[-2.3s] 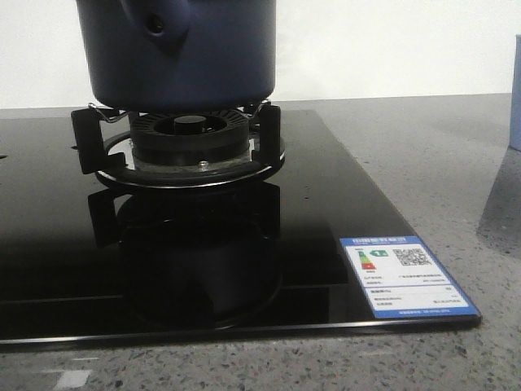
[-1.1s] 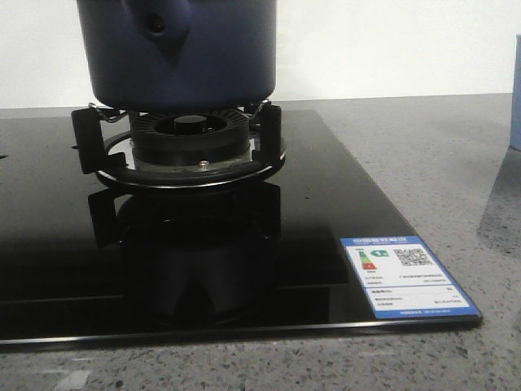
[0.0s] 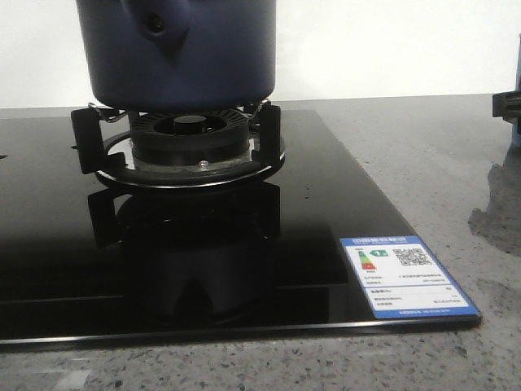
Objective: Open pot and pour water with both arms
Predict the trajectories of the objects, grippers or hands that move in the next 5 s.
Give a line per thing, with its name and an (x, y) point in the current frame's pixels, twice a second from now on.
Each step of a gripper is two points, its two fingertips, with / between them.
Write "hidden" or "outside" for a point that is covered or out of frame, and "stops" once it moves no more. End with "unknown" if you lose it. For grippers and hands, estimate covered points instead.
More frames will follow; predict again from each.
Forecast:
light blue ribbed cup: (519, 92) (519, 61) hidden hidden hidden hidden hidden hidden hidden hidden hidden
right gripper: (494, 106)/(519, 99) (504, 71)/(519, 65) outside outside outside outside outside outside outside outside outside

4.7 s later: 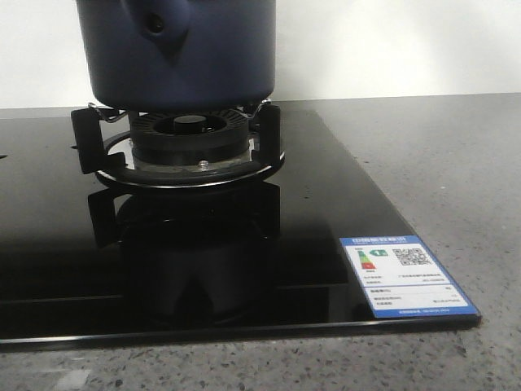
light blue ribbed cup: hidden hidden hidden (514, 82) (512, 90) (510, 95) stops
right gripper: outside outside outside (497, 106)/(519, 98) (489, 106)/(519, 97) (485, 106)/(519, 96) outside outside outside outside outside

